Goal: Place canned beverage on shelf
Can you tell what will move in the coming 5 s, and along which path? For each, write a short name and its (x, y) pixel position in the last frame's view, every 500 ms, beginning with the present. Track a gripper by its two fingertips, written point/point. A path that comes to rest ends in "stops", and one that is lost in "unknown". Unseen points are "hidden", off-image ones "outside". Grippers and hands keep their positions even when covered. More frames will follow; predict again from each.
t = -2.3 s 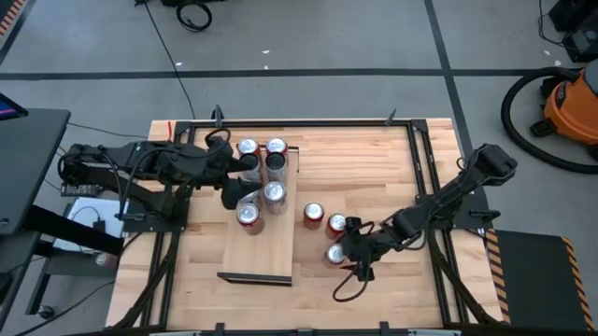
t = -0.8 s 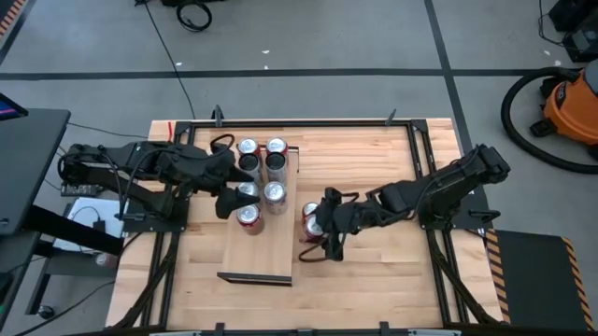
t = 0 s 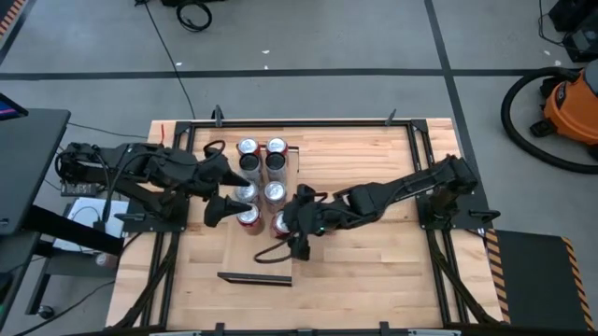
red soda can: hidden (331, 223) (331, 223) (331, 223) (331, 223) hidden (331, 223) (331, 223) (331, 224) (334, 237) (335, 247)
robot's left gripper: (250, 185)/(252, 207) (237, 192)/(241, 214) (235, 193)/(239, 215) (233, 194)/(237, 216) (219, 190)/(226, 212) (216, 170)/(230, 191) (218, 165)/(234, 186) (215, 165)/(231, 185) (214, 172)/(229, 191) (213, 168)/(227, 186) (213, 174)/(226, 192)
robot's right gripper: (277, 235)/(280, 212) (273, 232)/(277, 209) (271, 232)/(275, 209) (268, 231)/(273, 206) (281, 226)/(285, 199) (316, 220)/(318, 194) (334, 224)/(336, 199) (330, 224)/(336, 201) (324, 225)/(330, 203) (332, 243)/(330, 224) (343, 259)/(331, 240)

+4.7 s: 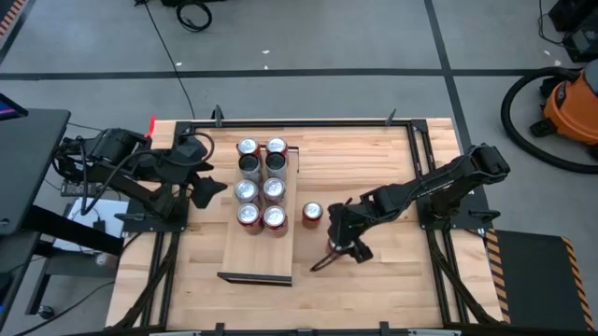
robot's right gripper: (340, 254)/(330, 235) (341, 258)/(330, 238) (335, 257)/(325, 235) (336, 257)/(326, 234) (338, 255)/(329, 233) (338, 256)/(328, 232) (336, 249)/(326, 223) (328, 236)/(330, 211) (333, 240)/(341, 222) (339, 246)/(346, 227) (348, 249)/(353, 230)

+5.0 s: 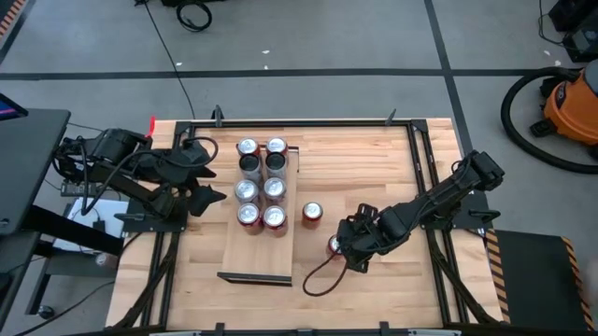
red soda can: (335, 248) (334, 246) (335, 245) (332, 241) (327, 238) stops
robot's left gripper: (215, 176)/(226, 197) (216, 186)/(226, 203) (216, 187)/(228, 202) (216, 187)/(228, 202) (216, 187)/(228, 201) (215, 192)/(226, 206) stops
robot's right gripper: (348, 249)/(353, 230) (348, 229)/(351, 211) (347, 222)/(348, 203) (349, 246)/(347, 227) (341, 219)/(342, 201) (337, 230)/(340, 211) (337, 255)/(343, 237) (330, 271)/(334, 252) (341, 245)/(346, 227) (335, 255)/(339, 236) (323, 246)/(333, 224)

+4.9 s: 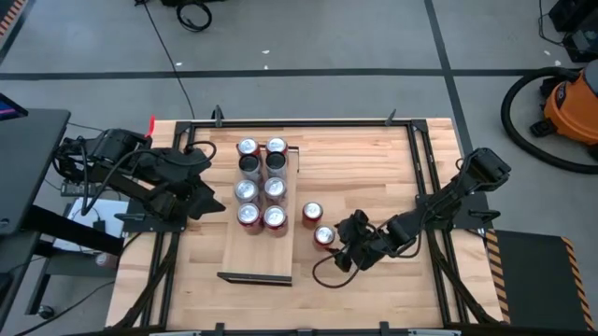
red soda can: (323, 239) (322, 239) (323, 263) (324, 259) (324, 243) (324, 243) (324, 243) (323, 243) (318, 244) (312, 249) (301, 250)
robot's left gripper: (214, 194)/(225, 209) (214, 194)/(225, 209) (215, 194)/(224, 212) (214, 195)/(224, 211) (214, 195)/(224, 211) (214, 195)/(224, 211) (214, 195)/(224, 211) (214, 195)/(224, 211) (215, 196)/(225, 213) (227, 217)/(224, 244) (224, 235)/(224, 264)
robot's right gripper: (325, 247)/(335, 226) (314, 246)/(324, 225) (322, 274)/(318, 253) (323, 271)/(318, 246) (341, 246)/(342, 220) (334, 255)/(340, 231) (328, 260)/(336, 237) (323, 257)/(329, 236) (311, 254)/(315, 234) (307, 257)/(310, 237) (302, 260)/(303, 236)

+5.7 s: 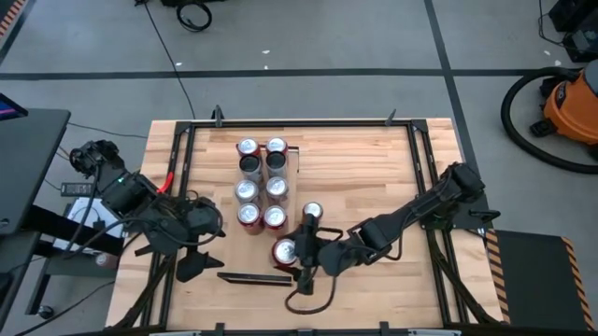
red soda can: (285, 253) (278, 257) (276, 258) (276, 254) (276, 253) (276, 254) (273, 255) (264, 254) (254, 253) (247, 253) (247, 253)
robot's left gripper: (224, 236)/(223, 265) (224, 236)/(224, 265) (225, 235)/(224, 265) (225, 235)/(224, 265) (225, 236)/(223, 265) (223, 235)/(222, 265) (223, 235)/(222, 265) (223, 236)/(222, 265) (230, 228)/(231, 257) stops
robot's right gripper: (275, 265)/(279, 240) (270, 268)/(275, 244) (268, 270)/(274, 244) (262, 262)/(270, 236) (265, 253)/(271, 223) (299, 273)/(300, 245) (291, 267)/(293, 254) (274, 261)/(275, 253) (265, 262)/(266, 254) (259, 260)/(260, 253) (295, 244)/(296, 236)

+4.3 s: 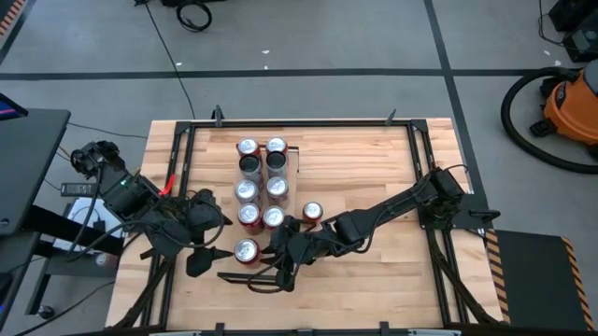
red soda can: (312, 216) (312, 216) hidden hidden (308, 210) (308, 209) (308, 209) (308, 208) (309, 218) (321, 243) (324, 249)
robot's right gripper: (261, 260)/(262, 252) (271, 256)/(273, 248) (307, 233)/(308, 222) (316, 220)/(323, 202) (323, 211)/(327, 191) (323, 201)/(327, 182) (313, 207)/(319, 185) (299, 209)/(306, 186) (300, 218)/(301, 200) (324, 258)/(311, 240) (321, 257)/(309, 234)

